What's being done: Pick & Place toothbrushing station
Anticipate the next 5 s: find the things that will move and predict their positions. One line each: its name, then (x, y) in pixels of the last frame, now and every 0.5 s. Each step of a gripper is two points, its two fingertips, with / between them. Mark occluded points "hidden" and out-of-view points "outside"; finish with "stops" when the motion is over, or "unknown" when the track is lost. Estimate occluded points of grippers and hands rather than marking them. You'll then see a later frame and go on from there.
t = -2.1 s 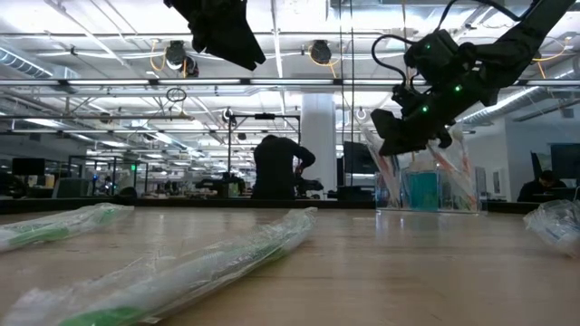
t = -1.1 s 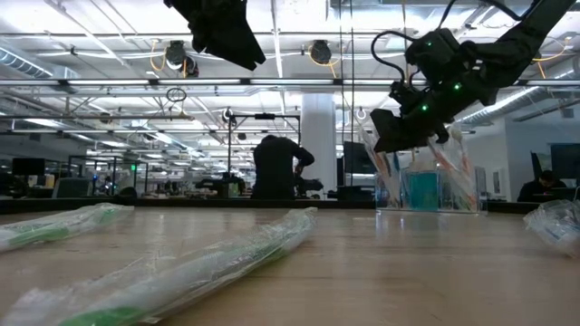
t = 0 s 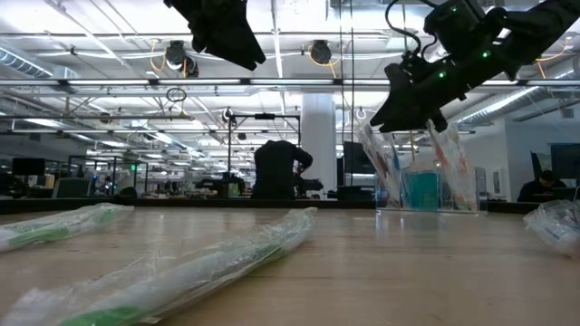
toothbrush in clear wrapper: (564, 227) (564, 227) (564, 227) (564, 227) (564, 227) (564, 227) (550, 221) (515, 205) (433, 112) (425, 98) (446, 137)
robot's left gripper: (256, 67)/(264, 61) (256, 67)/(264, 61) (256, 67)/(265, 60) (257, 67)/(266, 59) (257, 67)/(266, 59) (271, 73)/(283, 64) (277, 86)/(288, 77) (279, 85)/(287, 77) (280, 84)/(288, 77) (280, 84)/(288, 76) (287, 76)/(295, 68)
robot's right gripper: (373, 123)/(382, 129) (381, 101)/(388, 109) (382, 30)/(379, 45) outside outside/(394, 18) outside/(522, 177) outside/(553, 252) (533, 233)/(529, 234) (372, 67)/(372, 67) (411, 60)/(412, 60) (435, 101)/(435, 101)

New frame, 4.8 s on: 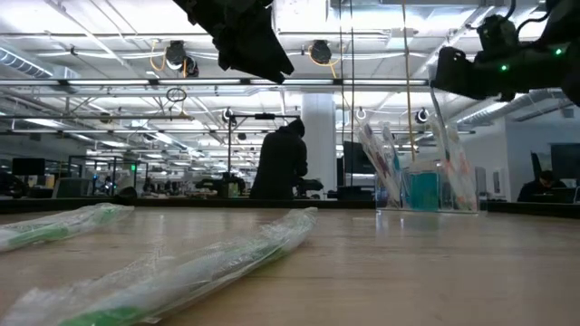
toothbrush in clear wrapper: (443, 127) (449, 153) (453, 166) stops
robot's left gripper: (284, 80)/(292, 72) (286, 77)/(295, 68) (286, 78)/(294, 69) (286, 78)/(293, 69) (285, 78)/(293, 70) (284, 80)/(292, 71) (283, 80)/(291, 72) (291, 72)/(300, 63) (292, 70)/(301, 62) (290, 73)/(299, 64) (289, 73)/(298, 61)
robot's right gripper: (432, 83)/(432, 83) (437, 115)/(437, 115) (438, 131)/(438, 131) (432, 136)/(439, 134) (431, 112)/(444, 111) (436, 132)/(448, 133) (431, 99)/(442, 102) (430, 75)/(439, 73) (427, 112)/(427, 112) (420, 111)/(420, 111) (419, 91)/(419, 91)

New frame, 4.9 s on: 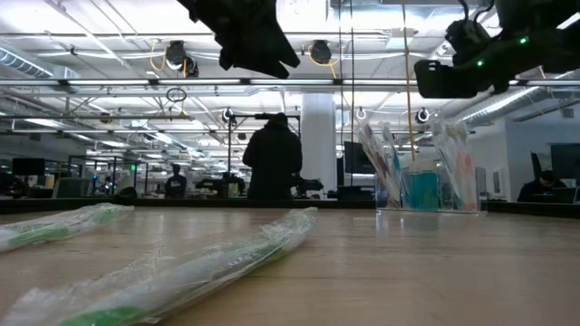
wrapped green toothbrush: (58, 226) (58, 226) (58, 226) (58, 226) (58, 226) (141, 151) (221, 73) (269, 4) (246, 0) (251, 0) (263, 11)
robot's left gripper: (288, 75)/(298, 64) (288, 56)/(294, 27) outside (108, 120)/(133, 99) (59, 231)/(98, 232) (94, 235)/(103, 236) (285, 20)/(286, 17) outside outside outside outside
robot's right gripper: (425, 94)/(425, 94) (395, 6)/(395, 6) outside outside outside (398, 1)/(396, 6) outside outside outside outside outside

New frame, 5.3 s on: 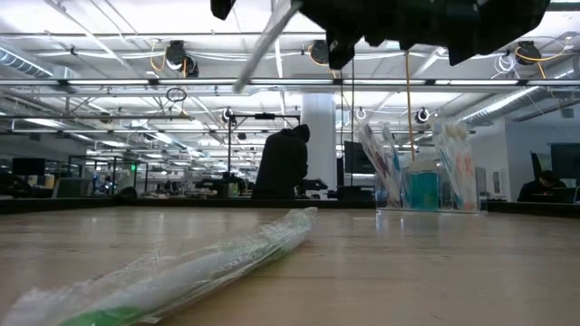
wrapped green toothbrush: (274, 28) (300, 72) (336, 106) (378, 132) (393, 150) (389, 162) stops
wrapped green toothbrush: (181, 274) (181, 274) (181, 274) (181, 274) (181, 274) (181, 274) (181, 274) (181, 274) (181, 274) (193, 273) (240, 259)
robot's left gripper: outside (288, 43)/(295, 31) (275, 72)/(283, 62) (275, 80)/(283, 73) (275, 80)/(283, 73) (274, 81)/(283, 73) (274, 81)/(282, 74) (273, 82)/(282, 74) (282, 86)/(290, 69) (276, 216)/(290, 197) (298, 266)/(309, 261)
robot's right gripper: outside/(295, 0) (296, 44)/(295, 47) (352, 84)/(353, 85) (391, 104)/(393, 104) (393, 128)/(395, 128) (402, 153)/(405, 152) (397, 146)/(406, 146) (389, 116)/(397, 118) (403, 131)/(407, 136) (389, 105)/(392, 114) (402, 94)/(403, 103)

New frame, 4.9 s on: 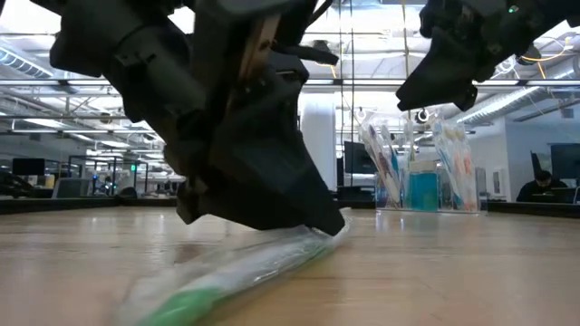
wrapped green toothbrush: (241, 268) (244, 191) (274, 30) (283, 7) (283, 4) (317, 18) (331, 24) (331, 30) (347, 50) (394, 65) (448, 79)
robot's left gripper: (294, 268)/(310, 260) (303, 191)/(303, 191) (297, 2)/(297, 2) outside outside outside outside outside (330, 6)/outside (327, 13)/outside (327, 14)/outside
robot's right gripper: (400, 96)/(402, 105) (398, 91)/(400, 101) (369, 36)/(369, 49) outside outside outside outside outside outside (389, 44)/(390, 45) (445, 53)/(446, 53)

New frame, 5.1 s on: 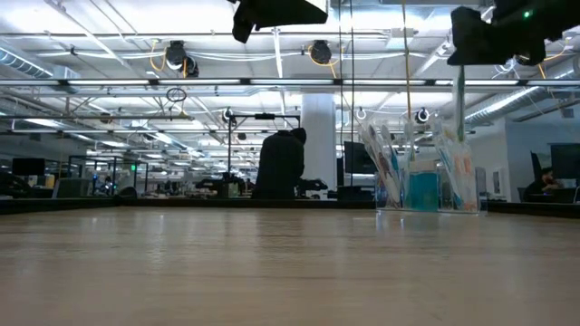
wrapped green toothbrush: (459, 81) (462, 110) (460, 138) (459, 154) (460, 155) (461, 156) (463, 157) (465, 158) (467, 160) stops
robot's left gripper: (327, 16)/outside (326, 27)/(340, 5) (326, 27)/(340, 6) (326, 28)/(340, 6) (324, 34)/(338, 13) stops
robot's right gripper: (450, 59)/(450, 59) (453, 89)/(454, 89) (450, 114)/(451, 114) (443, 134)/(445, 135) (440, 131)/(449, 132) (437, 124)/(447, 128) (441, 133)/(451, 136) (452, 140)/(461, 145) (478, 151)/(488, 154) (468, 157)/(478, 160) (459, 143)/(469, 145)

